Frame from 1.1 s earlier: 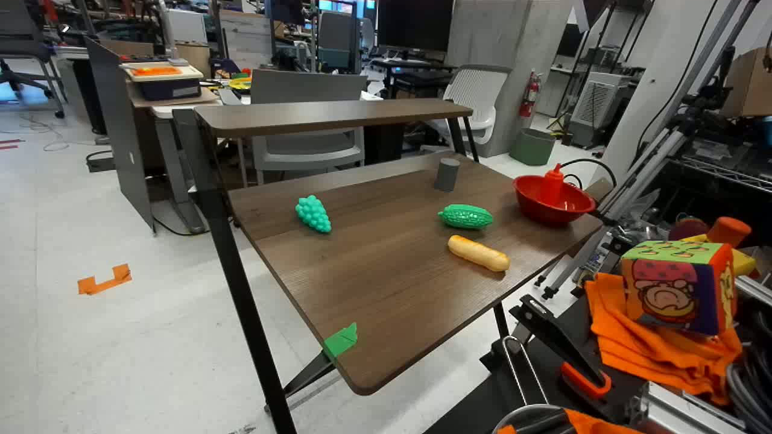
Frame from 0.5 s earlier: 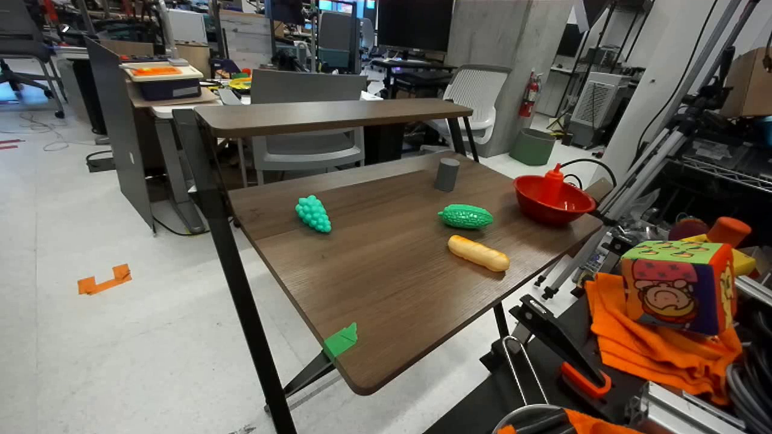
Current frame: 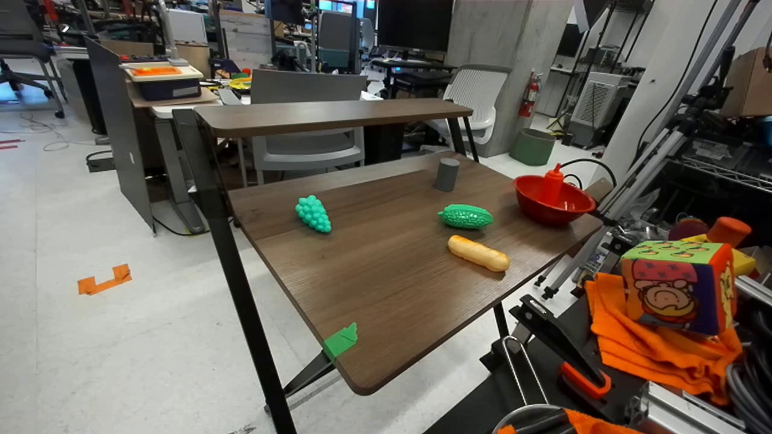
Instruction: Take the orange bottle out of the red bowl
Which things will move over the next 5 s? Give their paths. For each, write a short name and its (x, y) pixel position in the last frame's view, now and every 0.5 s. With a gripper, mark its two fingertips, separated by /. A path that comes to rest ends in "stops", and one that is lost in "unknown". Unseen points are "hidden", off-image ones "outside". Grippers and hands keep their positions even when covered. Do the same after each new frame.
orange squeeze bottle: (551, 189) (551, 189) (551, 189) (551, 189) (551, 189) (551, 189) (551, 189) (551, 189) (541, 180) (522, 164) (502, 148)
gripper: outside outside (700, 10)/(671, 4) (640, 89)/(607, 93) (611, 121)/(583, 131) (587, 149)/(563, 161) (568, 169)/(546, 182) (559, 188)/(547, 197) (557, 171)/(548, 175) (550, 109)/(539, 109) (518, 125)/(505, 125)

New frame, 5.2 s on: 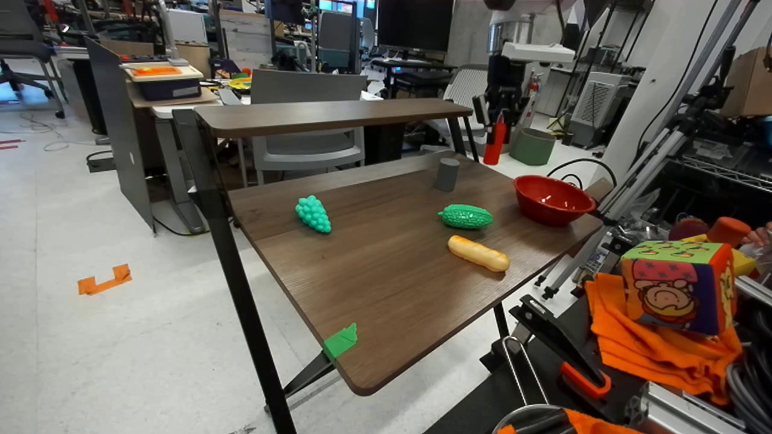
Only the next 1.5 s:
orange squeeze bottle: (495, 141) (481, 157) (480, 163) (479, 164)
gripper: (505, 143)/(492, 144) (489, 159)/(475, 160) (500, 161)/(472, 164) (513, 108)/(480, 109)

